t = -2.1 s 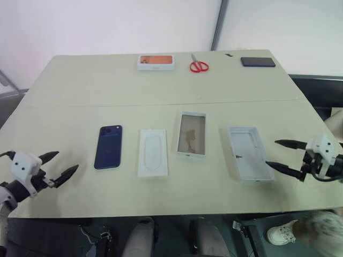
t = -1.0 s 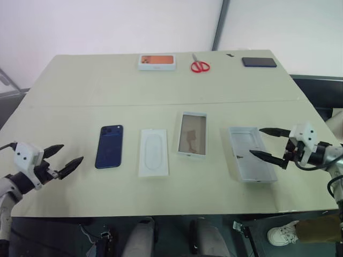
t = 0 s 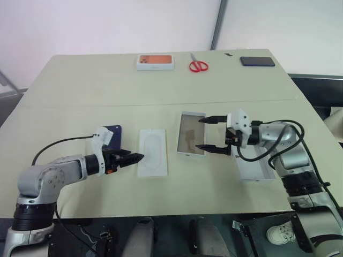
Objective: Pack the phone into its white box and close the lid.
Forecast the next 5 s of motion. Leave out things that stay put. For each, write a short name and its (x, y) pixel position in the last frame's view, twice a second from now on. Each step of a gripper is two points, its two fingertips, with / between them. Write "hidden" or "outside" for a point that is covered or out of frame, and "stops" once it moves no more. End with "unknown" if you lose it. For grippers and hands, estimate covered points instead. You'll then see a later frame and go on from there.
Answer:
white insert tray: (153, 153) (153, 153) (154, 153) (156, 152) (148, 142) (152, 134) (158, 127) (170, 133) (175, 138) (176, 142) (177, 142)
white box base with brown interior: (192, 135) (192, 135) (192, 135) (192, 135) (193, 135) (187, 138) (178, 143) stops
left gripper: (131, 152)/(144, 156) (152, 149)/(154, 150) (148, 156)/(150, 157) (146, 155)/(147, 156) (139, 146)/(140, 147) (143, 139)/(143, 140) (148, 133)/(149, 133) (160, 137)/(161, 138) (155, 134)/(161, 135) (137, 127)/(149, 131) (111, 128)/(126, 132)
right gripper: (198, 121)/(195, 146) (197, 124)/(194, 148) (198, 124)/(194, 148) (197, 124)/(193, 148) (185, 143)/(183, 159) (177, 152)/(176, 164) (168, 154)/(165, 172) (195, 136)/(190, 160) (197, 127)/(191, 147) (182, 125)/(177, 138) (171, 136)/(171, 137)

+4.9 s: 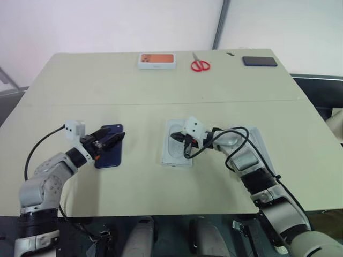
dark blue phone: (109, 147) (109, 147) (106, 147) (105, 148) (111, 147) (114, 145) (115, 143) (115, 144) (117, 145) (122, 147) (128, 146)
left gripper: (111, 128)/(125, 133) (111, 127)/(126, 130) (93, 134)/(107, 137) (98, 139)/(101, 142) (111, 142)/(108, 145) (120, 143)/(116, 146) (122, 142)/(118, 145) (121, 142)/(118, 145) (120, 145)/(119, 147) stops
right gripper: (170, 135)/(170, 136) (171, 140)/(171, 142) (157, 120)/(157, 122) (132, 138)/(132, 139) (127, 142)/(127, 144) (126, 143)/(126, 145) (126, 143)/(126, 145) (126, 144)/(126, 145) (124, 140)/(124, 142) (131, 132)/(129, 141) (147, 128)/(142, 147)

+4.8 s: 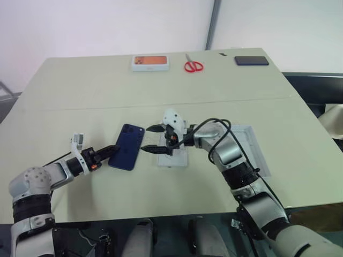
dark blue phone: (126, 147) (131, 145) (130, 141) (130, 135) (132, 134) (134, 133) (137, 131) (144, 133) (156, 139) (164, 147) (165, 149)
white insert tray: (173, 142) (176, 142) (176, 142) (177, 142) (177, 142) (172, 145) (166, 148) stops
white box base with brown interior: (173, 143) (176, 143) (176, 143) (176, 143) (176, 143) (172, 146) (166, 149) stops
left gripper: (120, 147)/(119, 148) (124, 143)/(123, 145) (121, 140)/(120, 141) (121, 136)/(121, 137) (123, 135)/(123, 137) (126, 134)/(125, 135) (129, 132)/(128, 133) (136, 134)/(135, 135) (148, 140)/(147, 142) (156, 137)/(153, 144) (154, 136)/(153, 142)
right gripper: (146, 129)/(140, 148) (150, 126)/(144, 145) (161, 139)/(158, 159) (171, 150)/(170, 171) (171, 154)/(170, 169) (166, 158)/(165, 171) (160, 163)/(159, 175) (164, 157)/(164, 176) (182, 142)/(181, 165) (191, 135)/(188, 157) (189, 137)/(186, 155)

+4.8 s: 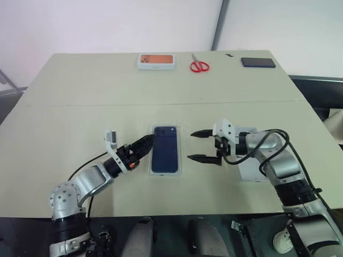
dark blue phone: (165, 149) (166, 149) (166, 149) (171, 150) (186, 152) (187, 152) (192, 152) (197, 151) (206, 151) stops
white insert tray: (165, 149) (166, 149) (166, 149) (171, 150) (186, 152) (187, 152) (192, 152) (197, 151) (206, 151) stops
white box base with brown interior: (165, 150) (166, 150) (166, 150) (170, 151) (186, 153) (186, 153) (192, 152) (197, 152) (206, 152) stops
white box lid with blue phone picture: (250, 154) (251, 154) (252, 154) (252, 154) (253, 154) (255, 154) (256, 154) stops
left gripper: (155, 135)/(154, 141) (152, 138)/(151, 143) (148, 142)/(148, 144) (151, 145)/(151, 146) (174, 148)/(174, 149) (184, 145)/(184, 146) (183, 147)/(183, 148) (183, 150)/(183, 151) (190, 152)/(190, 153) (184, 145)/(184, 146) (178, 137)/(178, 138)
right gripper: (190, 135)/(187, 156) (187, 139)/(185, 153) (184, 143)/(183, 150) (186, 147)/(186, 148) (203, 150)/(203, 151) (211, 149)/(211, 150) (211, 147)/(211, 148) (212, 145)/(212, 146) (218, 146)/(218, 147) (220, 146)/(220, 147) (221, 147)/(221, 148)

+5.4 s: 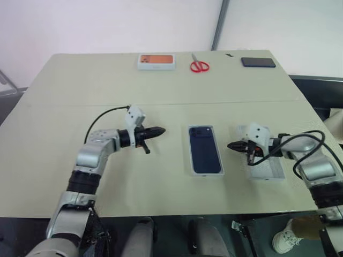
white box lid with blue phone picture: (261, 153) (261, 153) (262, 153) (262, 153) (261, 153) (259, 151) (235, 128) (207, 118) (191, 127) (181, 130) (177, 134)
left gripper: (166, 130)/(166, 131) (150, 123)/(158, 134) (139, 125)/(149, 142) (141, 133)/(150, 153) (145, 135)/(154, 154) (145, 135)/(154, 155) (144, 134)/(154, 153) (143, 132)/(154, 150) (144, 130)/(155, 146) (146, 130)/(156, 143) (152, 134)/(157, 140)
right gripper: (227, 145)/(227, 146) (233, 126)/(227, 140) (251, 130)/(235, 145) (250, 153)/(236, 155) (245, 156)/(232, 155) (242, 154)/(239, 156) (223, 130)/(221, 132) (200, 119)/(199, 120) (187, 127)/(186, 128) (178, 130)/(177, 130) (173, 133)/(172, 134)

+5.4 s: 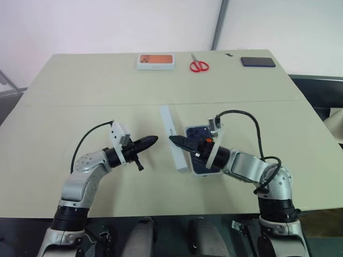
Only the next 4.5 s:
white box lid with blue phone picture: (174, 138) (182, 142) (192, 143) (193, 146) (192, 146) (198, 146) (204, 146) stops
left gripper: (158, 137)/(158, 138) (173, 143)/(174, 144) (186, 141)/(186, 142) (181, 136)/(181, 137) (177, 140)/(177, 141) (181, 142)/(181, 143) (186, 141)/(186, 142) (189, 144)/(189, 145) (188, 144)/(188, 145) (184, 142)/(184, 143)
right gripper: (170, 137)/(169, 138) (177, 137)/(175, 137) (202, 132)/(200, 134) (212, 132)/(211, 133) (213, 132)/(212, 133) (214, 133)/(213, 134) (217, 136)/(217, 137) (221, 140)/(221, 141) (220, 141)/(220, 142) (217, 139)/(217, 140)

